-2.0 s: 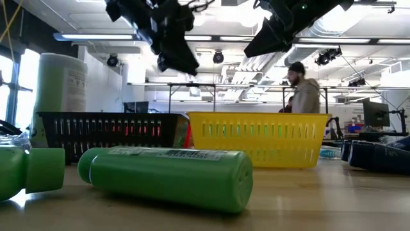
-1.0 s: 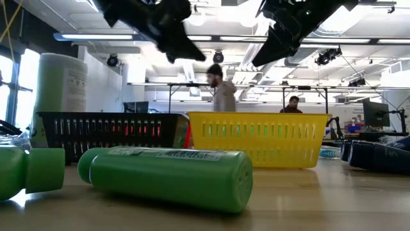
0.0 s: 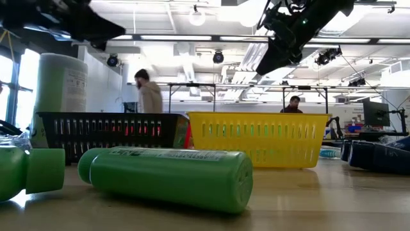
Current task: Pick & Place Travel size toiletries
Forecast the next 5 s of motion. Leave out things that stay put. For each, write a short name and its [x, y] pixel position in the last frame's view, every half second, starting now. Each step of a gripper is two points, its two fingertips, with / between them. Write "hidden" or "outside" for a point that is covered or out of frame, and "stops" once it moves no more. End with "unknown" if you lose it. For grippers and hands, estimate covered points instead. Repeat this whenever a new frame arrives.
robot's left gripper: [124, 32]/[124, 32] [110, 37]/[110, 37] stops
robot's right gripper: [258, 72]/[260, 74] [258, 73]/[261, 75] [293, 93]/[298, 97] [294, 95]/[300, 97] [274, 101]/[279, 104] [268, 109]/[271, 110] [271, 124]/[272, 122] [272, 130]/[274, 128] [283, 137]/[285, 136] [289, 150]/[290, 148] [288, 150]/[288, 149]

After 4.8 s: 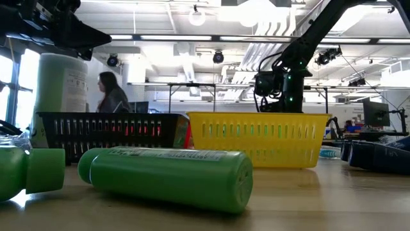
red toothbrush in clear wrapper: hidden hidden hidden [270, 103] [267, 93] [262, 75] [257, 57] [246, 43] [238, 37] [236, 38] [234, 39]
robot's left gripper: [111, 40]/[111, 40] [111, 42]/[111, 42] [111, 43]/[111, 43] [111, 43]/[110, 43] [111, 43]/[110, 43] [111, 43]/[110, 43] [111, 42]/[111, 42] [115, 39]/[115, 39] [133, 36]/[133, 36] [155, 36]/[155, 36] [160, 41]/[160, 38]
robot's right gripper: [289, 150]/[289, 149] [288, 150]/[288, 150] [288, 149]/[288, 149] [281, 124]/[281, 123] [278, 81]/[278, 81] [279, 56]/[279, 56] [265, 68]/[265, 68] [250, 54]/[250, 54] [235, 54]/[235, 54] stops

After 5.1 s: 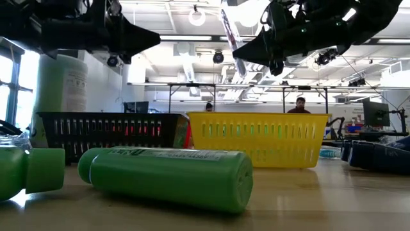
red toothbrush in clear wrapper: [233, 40] [233, 39] [232, 42] [226, 54] [220, 48] [219, 49] [215, 49] [209, 49] [205, 50] stops
robot's left gripper: [162, 39]/[161, 35] [168, 24]/[167, 13] [202, 37]/[204, 27] [211, 35]/[213, 24] [211, 36]/[213, 25] [214, 37]/[217, 26] [214, 37]/[217, 26] [214, 38]/[217, 27] [214, 43]/[217, 32] [215, 41]/[217, 34] [216, 38]/[216, 38]
robot's right gripper: [233, 55]/[233, 56] [233, 55]/[233, 56] [233, 54]/[233, 55] [227, 72]/[227, 73] [219, 60]/[219, 61] [219, 62]/[219, 62] [219, 63]/[219, 64] [207, 60]/[207, 61] [205, 66]/[205, 66] stops

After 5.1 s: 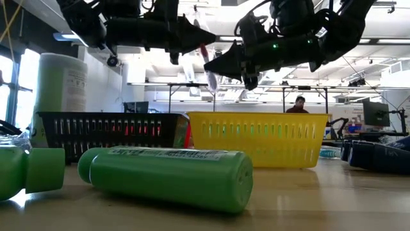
red toothbrush in clear wrapper: [205, 52] [205, 52] [194, 55] [162, 61] [146, 79] [142, 101] hidden hidden hidden hidden hidden
robot's left gripper: [216, 38]/[216, 38] [216, 38]/[216, 37] [210, 36]/[210, 35] [177, 44]/[177, 43] [170, 69]/[170, 68] [166, 98]/[166, 98] [166, 102]/[167, 97] [183, 67]/[184, 64] [190, 53]/[190, 53] [178, 48]/[178, 48] [152, 42]/[152, 42]
robot's right gripper: [206, 68]/[206, 68] [204, 58]/[206, 63] [233, 46]/[234, 62] [245, 48]/[248, 59] [245, 49]/[248, 60] [245, 49]/[248, 60] [245, 49]/[248, 60] [245, 50]/[248, 60] [245, 50]/[248, 60] [247, 54]/[250, 64] [263, 79]/[268, 89]

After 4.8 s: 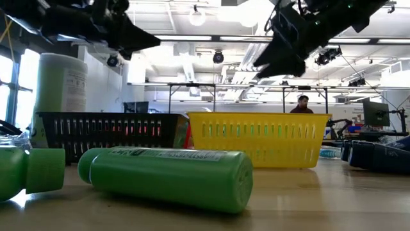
dark blue razor: hidden hidden hidden hidden hidden hidden hidden [372, 137] [344, 112] [299, 76] [269, 52]
robot's left gripper: [160, 41]/[160, 41] [147, 42]/[147, 42] [147, 42]/[147, 42] [147, 46]/[147, 46] [146, 49]/[146, 49] stops
robot's right gripper: [255, 67]/[258, 77] [285, 97]/[293, 107] [333, 121]/[349, 126] [357, 134]/[379, 136] [366, 146]/[390, 149] [371, 158]/[392, 159] [376, 157]/[382, 157] [356, 140]/[359, 140] [325, 110]/[327, 110] [279, 72]/[280, 74] [255, 36]/[256, 37]

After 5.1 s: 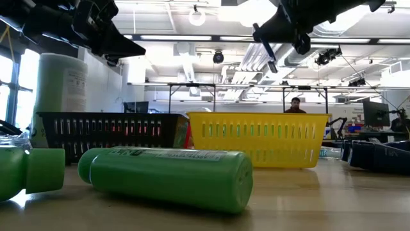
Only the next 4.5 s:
dark blue razor: [266, 49] [254, 73] [247, 100] hidden hidden hidden hidden hidden hidden hidden
robot's right gripper: [254, 38]/[254, 39] [240, 64]/[241, 66] [233, 91]/[233, 92] [231, 91]/[234, 95] [244, 32]/[242, 38] [257, 14]/[255, 18] [266, 40]/[265, 44] [305, 93]/[306, 96] [326, 111]/[328, 113] [335, 103]/[335, 104]

